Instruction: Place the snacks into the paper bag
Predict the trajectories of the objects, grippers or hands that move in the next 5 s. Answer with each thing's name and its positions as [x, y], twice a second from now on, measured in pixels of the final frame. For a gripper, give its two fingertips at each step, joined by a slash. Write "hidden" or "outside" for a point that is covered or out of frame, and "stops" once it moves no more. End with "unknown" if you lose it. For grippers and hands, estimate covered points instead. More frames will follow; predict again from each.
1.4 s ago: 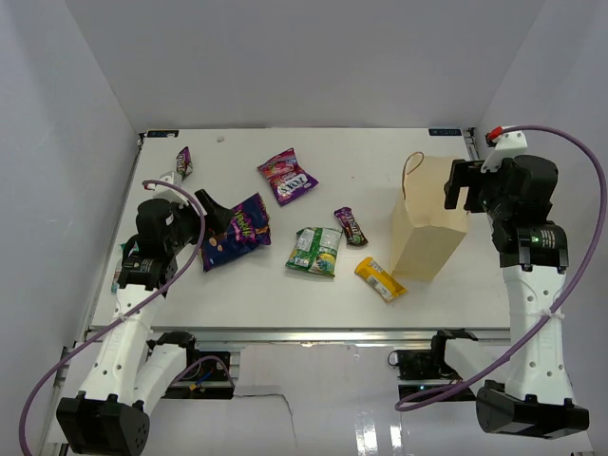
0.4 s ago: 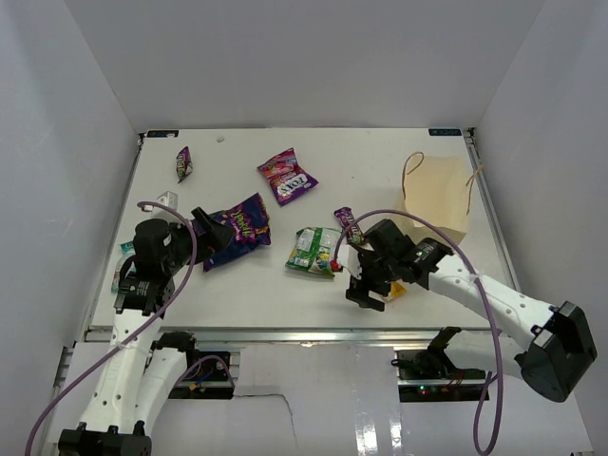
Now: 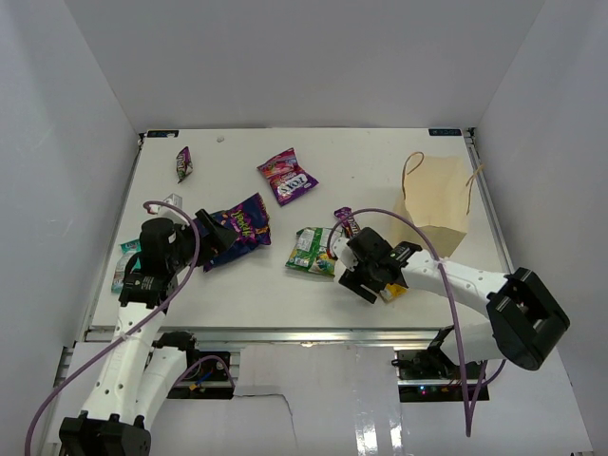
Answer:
yellow snack packet: [380, 279] [370, 271] [360, 263] [357, 214] [401, 181] [429, 181] hidden hidden hidden hidden hidden
green candy bag: [314, 251] [314, 251] [314, 251] [314, 251] [314, 251] [314, 251] [315, 249] [317, 233] [318, 231] [320, 229] [333, 195]
robot's left gripper: [215, 246]/[237, 232] [216, 245]/[238, 232] [226, 241]/[246, 231] [234, 238]/[251, 228] [265, 246]/[285, 237] [292, 235]/[317, 227] [296, 246]/[313, 245] [313, 226]/[313, 226] [309, 233]/[309, 233] [312, 229]/[312, 229] [287, 196]/[309, 212]
robot's right gripper: [365, 294]/[377, 271] [367, 287]/[373, 278] [356, 284]/[356, 283] [346, 214]/[346, 213] [421, 152]/[422, 152] [412, 177]/[448, 164] [403, 190]/[435, 168] [389, 209]/[413, 182] [339, 233]/[346, 205] [328, 232]/[330, 224] [343, 201]/[344, 199]

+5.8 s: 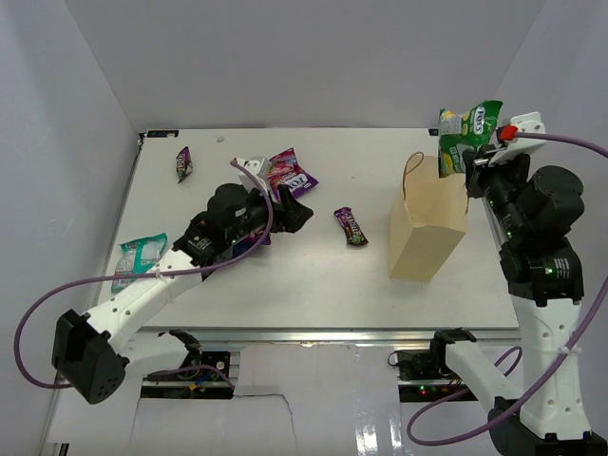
green candy bag: [465, 138] [445, 202] [439, 226] stops
purple-brown M&M's packet: [351, 226] [351, 226] [351, 226] [348, 229] [344, 211] [345, 200] [349, 196] [362, 182] [413, 158] [452, 173] [428, 208]
robot's left gripper: [286, 207]/[311, 210] [319, 221]/[341, 212] [341, 234]/[355, 228] [348, 233]/[348, 233] [340, 220]/[340, 220] [344, 208]/[344, 208] [351, 202]/[352, 202] [343, 193]/[355, 199] [293, 183]/[320, 188] [257, 195]/[280, 183] [268, 189]/[288, 178]
robot's right gripper: [466, 150]/[469, 150] [445, 179]/[468, 175] [426, 182]/[467, 168] [410, 190]/[445, 163] [375, 176]/[394, 157] [349, 183]/[365, 170] [344, 183]/[353, 176] [347, 175]/[348, 173] [419, 123]/[421, 122] [454, 156]/[458, 155] [430, 171]/[469, 158]

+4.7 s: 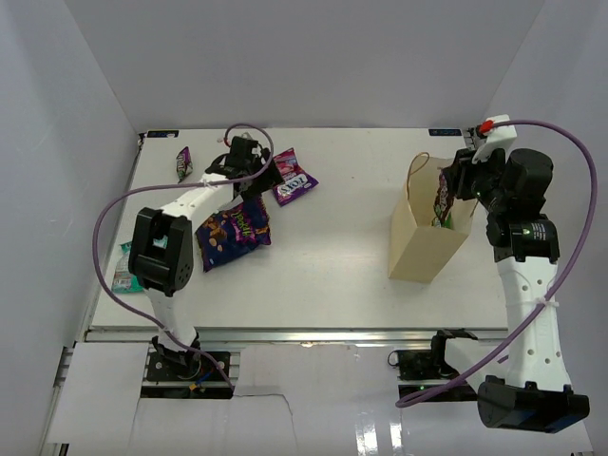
purple-brown M&M's packet: [444, 197] [418, 215] stops
pink-purple Fox's candy bag: [287, 177] [287, 177] [297, 177] [305, 164] [309, 166] [308, 173] [307, 173] [318, 170] [402, 128] [465, 147] [449, 187]
robot's left gripper: [261, 193]/[283, 181] [270, 186]/[289, 176] [286, 176]/[286, 176] [295, 169]/[295, 169] [298, 169]/[299, 169] [297, 178]/[297, 178] [297, 180]/[297, 180] [289, 184]/[299, 185] [246, 196]/[272, 191] [218, 232]/[246, 219] [198, 245]/[226, 231]
robot's right gripper: [444, 169]/[459, 166] [425, 175]/[463, 158] [414, 185]/[448, 159] [411, 147]/[438, 126] [331, 159]/[348, 151] [310, 168]/[327, 163] [301, 168]/[318, 164] [303, 162]/[304, 161] [389, 119]/[390, 117] [478, 129]/[482, 128] [454, 172]/[463, 170]

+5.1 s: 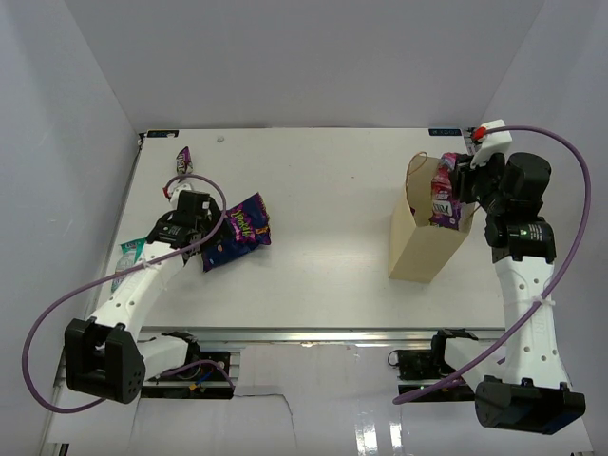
pink-purple Fox's candy bag: [447, 192] [434, 222] [434, 222] [434, 222] hidden [434, 222] stops
large dark blue snack bag: [234, 232] [236, 231] [243, 230] [258, 228] [273, 217] [277, 210] [277, 205] [276, 199] [277, 193] [295, 188] [346, 161]
robot's left gripper: [196, 246]/[224, 232] [201, 248]/[224, 234] [224, 240]/[226, 238] [243, 236]/[244, 234] [254, 220]/[255, 219] [260, 210]/[261, 210] [260, 207]/[260, 206] [259, 197]/[260, 196] [258, 194]/[258, 193] [259, 201]/[260, 199] [253, 197]/[257, 195]
robot's right gripper: [450, 173]/[464, 170] [423, 173]/[459, 149] [399, 190]/[420, 158] [320, 193]/[334, 168] [285, 198]/[310, 192] [278, 201]/[303, 201] [293, 183]/[319, 180] [293, 195]/[316, 199] [284, 190]/[290, 194] [299, 176]/[299, 177] [340, 150]/[340, 150]

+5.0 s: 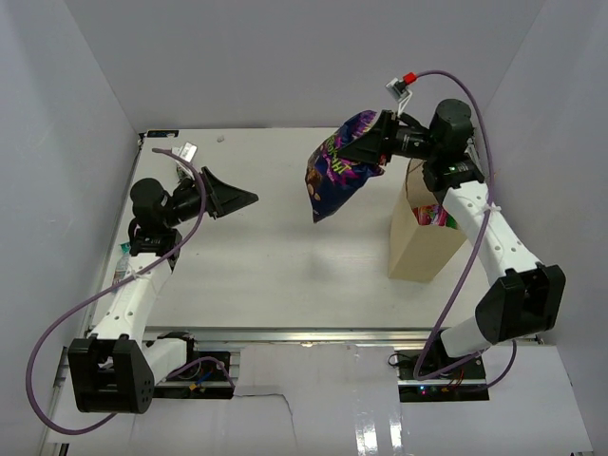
large dark blue snack bag: [342, 164] [392, 126] [472, 106] [466, 141] [462, 162] [450, 174] [419, 204] [414, 209] stops
small purple-brown candy packet: [183, 163] [183, 163] [183, 163] [183, 163] [183, 163] [183, 163] [183, 163] hidden hidden hidden [246, 168]
robot's left gripper: [253, 197]/[257, 195] [251, 209]/[258, 206] [249, 215]/[258, 212] [247, 220]/[257, 217] [246, 222]/[257, 219] [243, 216]/[255, 211] [235, 203]/[249, 191] [200, 182]/[211, 159] [177, 161]/[194, 152] [187, 161]/[187, 161] [246, 160]/[246, 160]
robot's right gripper: [337, 152]/[337, 151] [397, 108]/[397, 107] [482, 84]/[483, 83] [477, 118]/[479, 117] [469, 144]/[471, 143] [452, 163]/[455, 162] [445, 170]/[458, 162] [438, 171]/[460, 155] [429, 158]/[452, 143] [427, 154]/[450, 138] [361, 172]/[373, 144]

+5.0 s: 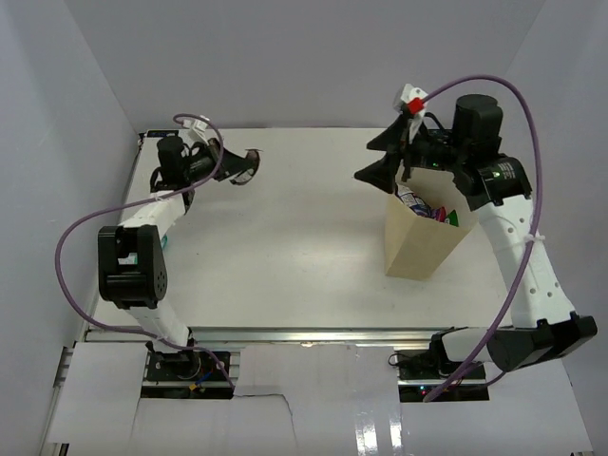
small purple-brown candy packet: [246, 168] [287, 202] [292, 209] [292, 219] [338, 173] [453, 126] [436, 189] [432, 209] [434, 210] [433, 210] hidden
teal candy bag: [139, 263] [139, 263] [139, 263] [139, 263] [139, 263] [139, 263] [139, 263] hidden [219, 200] [257, 202] [289, 217]
robot's left gripper: [252, 163]/[252, 163] [296, 199]/[296, 199] [296, 208]/[296, 208] [298, 210]/[298, 211] [236, 180]/[255, 179] [153, 245]/[181, 227] [141, 259]/[168, 244] [144, 259]/[156, 254] [188, 217]/[189, 216] [270, 195]/[270, 195] [287, 218]/[287, 218]
robot's right gripper: [354, 174]/[365, 146] [301, 200]/[312, 180] [304, 217]/[302, 189] [301, 211]/[300, 206] [351, 168]/[352, 162] [462, 128]/[469, 126] [435, 178]/[461, 166] [427, 179]/[463, 159] [414, 173]/[446, 145] [326, 211]/[331, 175] [311, 203]/[298, 164]

